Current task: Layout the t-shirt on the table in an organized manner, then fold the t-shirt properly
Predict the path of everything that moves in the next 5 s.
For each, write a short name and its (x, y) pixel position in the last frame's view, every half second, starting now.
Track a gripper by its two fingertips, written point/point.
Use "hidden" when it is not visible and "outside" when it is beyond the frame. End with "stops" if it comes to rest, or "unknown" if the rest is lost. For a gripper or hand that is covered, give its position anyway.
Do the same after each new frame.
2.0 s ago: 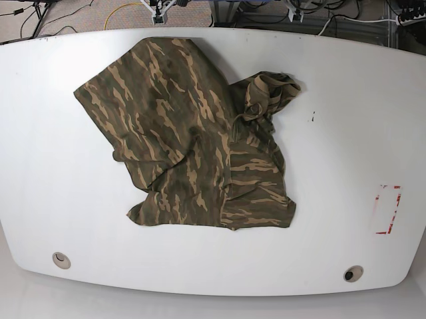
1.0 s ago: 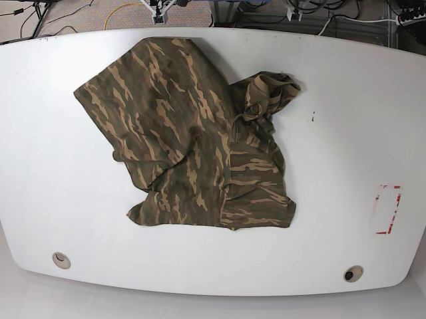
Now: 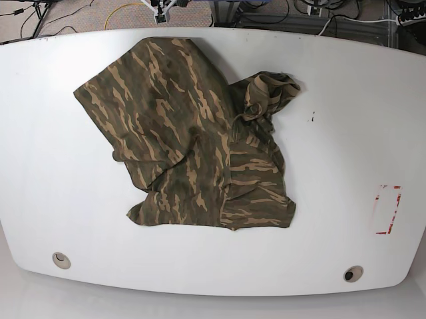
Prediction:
robot's left gripper: (312, 3)/(301, 1) outside outside outside outside (347, 2)/outside (361, 24)/(346, 20) (364, 64)/(348, 61) (366, 86)/(350, 83) (364, 100)/(343, 97) (368, 102)/(339, 98)
robot's right gripper: (174, 3)/(170, 4) outside outside outside outside outside outside (136, 38)/(136, 38) (146, 81)/(145, 81) (163, 123)/(146, 132) (207, 135)/(192, 149)

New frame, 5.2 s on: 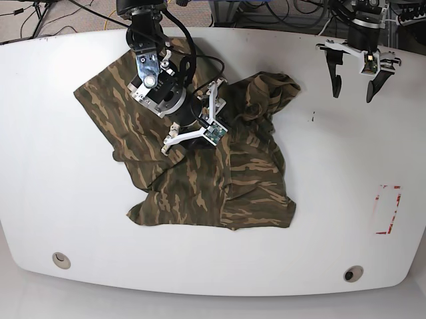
camouflage t-shirt: (192, 136) (192, 136) (192, 136) (192, 136) (190, 139) (186, 143) (181, 147) (176, 164) (174, 185) (172, 195) (169, 198)
robot's left gripper: (368, 102)/(340, 98) (368, 102)/(340, 98) (369, 102)/(340, 98) (369, 102)/(340, 98) (374, 101)/(346, 98) (372, 105)/(345, 102) (337, 120)/(309, 112) (287, 131)/(260, 119) (243, 128)/(217, 112) (234, 128)/(211, 116) (214, 123)/(193, 111)
robot's right gripper: (226, 132)/(212, 147) (239, 131)/(227, 147) (238, 131)/(227, 146) (241, 123)/(231, 137) (242, 129)/(241, 130) (230, 177)/(229, 179) (208, 236)/(206, 237) (204, 290)/(203, 291) outside outside outside

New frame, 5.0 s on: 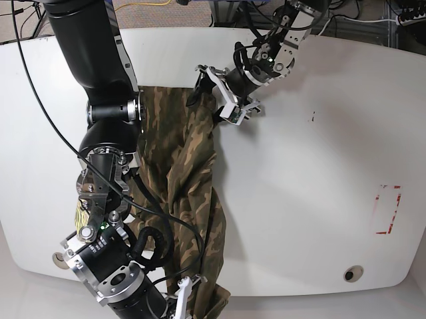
camouflage t-shirt: (169, 198) (168, 204) (174, 203) (181, 202) (188, 201) (212, 210) (235, 218) (251, 237) (261, 262) (248, 241) (245, 195)
robot's left gripper: (214, 123)/(193, 111) (203, 125)/(183, 112) (192, 119)/(190, 117) (195, 122)/(195, 122) (250, 140)/(250, 140) (304, 169)/(304, 168) (358, 201)/(358, 201) (401, 241)/(400, 241) (421, 273)/(420, 273) (405, 236)/(404, 236) (383, 172)/(383, 172)
robot's right gripper: outside outside outside outside outside outside outside outside outside (46, 304)/(44, 304) (54, 224)/(52, 225)

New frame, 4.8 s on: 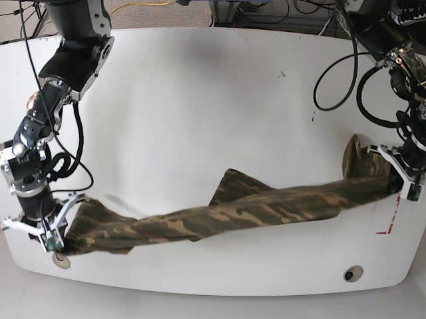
camouflage t-shirt: (241, 207) (243, 176) (236, 149) (236, 137) (237, 133) (239, 129) (240, 126) (244, 125) stops
robot's left gripper: (394, 198)/(393, 198) (373, 137)/(372, 137) (372, 99)/(371, 99) (377, 91)/(376, 91) (378, 90)/(377, 90) (378, 87)/(377, 87) stops
robot's right gripper: (52, 257)/(51, 257) (60, 177)/(58, 177) (67, 126)/(65, 126) (74, 102)/(72, 102) (79, 93)/(77, 93) (81, 87)/(79, 87) (94, 75)/(75, 79) (104, 80)/(85, 82) (92, 94)/(73, 95) (79, 94)/(60, 94) (114, 114)/(94, 117)

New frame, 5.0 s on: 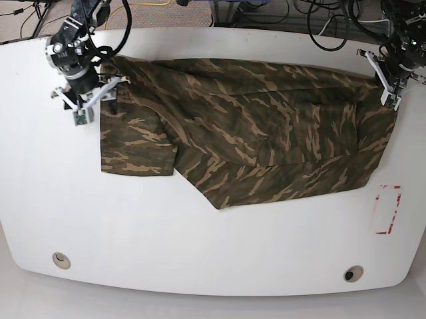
robot's left gripper: (380, 87)/(379, 87) (380, 87)/(379, 87) (380, 87)/(380, 87) (380, 88)/(379, 88) (381, 91)/(380, 90) (377, 93)/(376, 93) (390, 102)/(365, 92) (420, 118)/(396, 115) outside/(408, 130) (417, 118)/(397, 120) (395, 119)/(376, 120)
robot's right gripper: (114, 114)/(94, 117) (134, 111)/(115, 115) (138, 89)/(120, 94) (141, 88)/(123, 93) (133, 91)/(132, 91) (129, 96)/(129, 96) (129, 96)/(129, 96) (131, 93)/(130, 93) (131, 94)/(130, 94) stops

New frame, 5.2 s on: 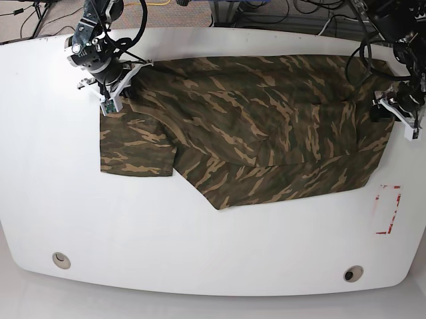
camouflage t-shirt: (247, 124) (248, 124) (255, 126) (249, 151) (236, 194) (225, 231) (215, 258) (205, 270) (207, 226) (224, 185) (234, 163)
robot's left gripper: (393, 121)/(374, 121) (384, 117)/(383, 117) (399, 130)/(398, 130) (383, 158)/(382, 158) (384, 231)/(382, 230) (404, 295)/(402, 295) outside (424, 313)/(423, 313) (404, 256)/(403, 256) (399, 199)/(398, 199) (400, 146)/(399, 145)
robot's right gripper: (131, 97)/(130, 98) (127, 102)/(126, 102) (124, 113)/(123, 113) (99, 173)/(98, 173) (65, 234)/(64, 234) (42, 300)/(41, 300) outside outside (25, 261)/(24, 261) (42, 196)/(41, 196) (51, 137)/(50, 137)

